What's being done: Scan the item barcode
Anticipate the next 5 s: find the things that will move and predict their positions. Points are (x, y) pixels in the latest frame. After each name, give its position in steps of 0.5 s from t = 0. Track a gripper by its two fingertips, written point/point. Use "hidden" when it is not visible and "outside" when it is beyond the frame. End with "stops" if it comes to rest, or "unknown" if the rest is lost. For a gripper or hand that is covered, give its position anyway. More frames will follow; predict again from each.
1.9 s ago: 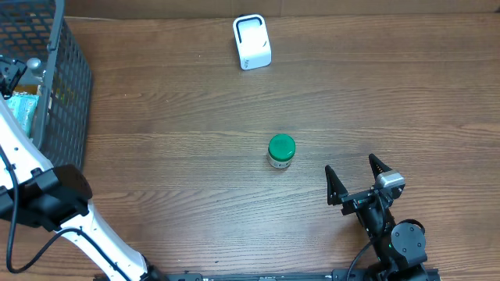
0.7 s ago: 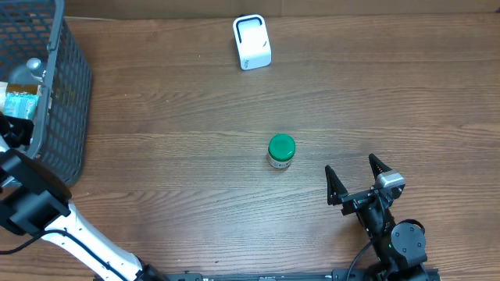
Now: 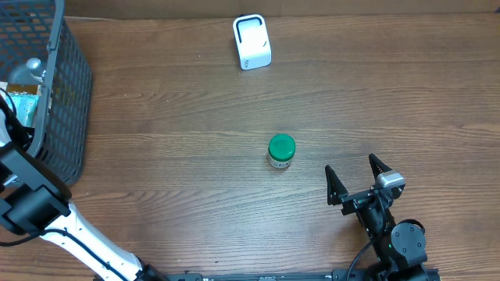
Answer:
small teal tissue pack: hidden hidden hidden hidden hidden (204, 125) (195, 144) stops
robot's left gripper: (33, 178)/(45, 157) (39, 164)/(39, 162) (5, 111)/(5, 109) (25, 66)/(26, 65) (159, 68)/(161, 68) (204, 125)/(205, 125) (195, 146)/(196, 146) (189, 149)/(199, 150) (183, 146)/(216, 148) (194, 119)/(228, 116) (162, 115)/(198, 107)

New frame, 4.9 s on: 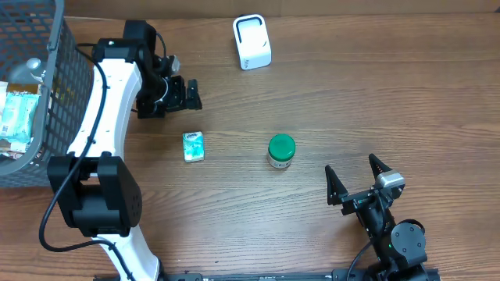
small teal tissue pack: (193, 147) (193, 147) (193, 147) (195, 147) (194, 146) (202, 126) hidden (211, 132) (210, 134) hidden (212, 134)
robot's left gripper: (165, 115)/(200, 107) (165, 126)/(191, 121) (177, 145)/(187, 143) (182, 150)/(192, 147) (188, 150)/(188, 149) (197, 119)/(197, 120) (211, 119)/(211, 119) (208, 129)/(208, 129) (205, 128)/(213, 131) (200, 116)/(230, 127) (193, 115)/(227, 125)

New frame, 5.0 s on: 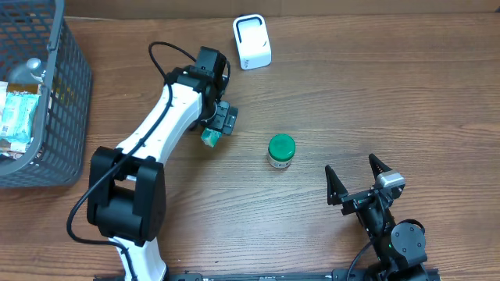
small teal tissue pack: (212, 134) (212, 134) (226, 138) (250, 145) hidden (251, 144) stops
robot's left gripper: (193, 115)/(227, 125) (206, 129)/(227, 136) (215, 136)/(218, 137) (247, 147)/(253, 150) (243, 149)/(256, 154) (234, 127)/(267, 141) (236, 117)/(270, 132) (236, 117)/(270, 131) (237, 115)/(271, 130) (257, 117)/(257, 118) (239, 98)/(239, 98)

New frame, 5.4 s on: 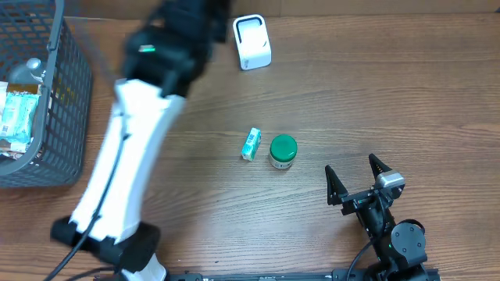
yellow bottle with silver cap: (46, 80) (46, 80) (46, 80) (46, 80) (46, 80) (46, 80) (46, 80) hidden hidden hidden (158, 56)
robot's left gripper: (191, 5)/(199, 5) outside (6, 36)/(53, 14) (10, 45)/(52, 22) outside/(19, 34) (20, 82)/(42, 53) (35, 86)/(50, 66) (44, 85)/(52, 74) outside (33, 23)/(48, 11) (151, 54)/(168, 49)

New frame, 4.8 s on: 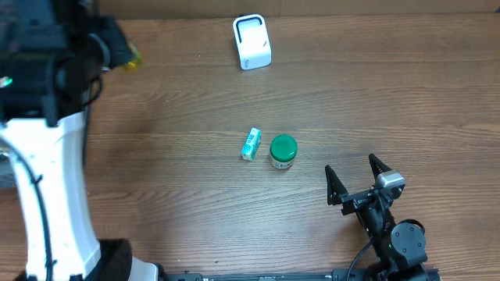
yellow bottle with silver cap: (116, 43) (198, 79) (235, 95) (255, 88) (272, 96) (290, 104) (301, 109) stops
robot's left gripper: (105, 48)/(122, 40) (205, 70)/(220, 70) (227, 89)/(242, 93) (253, 73)/(267, 77) (285, 85)/(300, 90) (294, 97)/(312, 99) (291, 97)/(311, 100) (284, 96)/(322, 101) (273, 56)/(315, 61) (175, 11)/(225, 13) (66, 5)/outside

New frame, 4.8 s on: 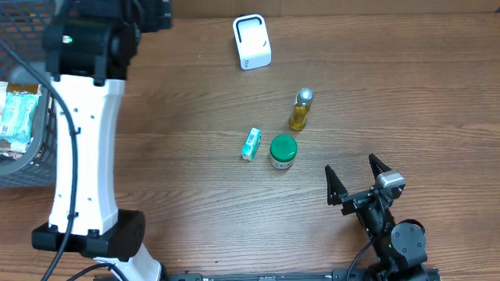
brown and white snack bag: (22, 120) (22, 120) (22, 120) (22, 120) (22, 120) (22, 120) (22, 120) (22, 120) (25, 121) (16, 92) (4, 56)
robot's left gripper: (97, 4)/(152, 0) outside outside/(42, 31) outside outside/(13, 98) outside/(39, 116) (1, 123)/(45, 121) outside/(37, 125) (4, 129)/(45, 126) (20, 128)/(32, 127) outside

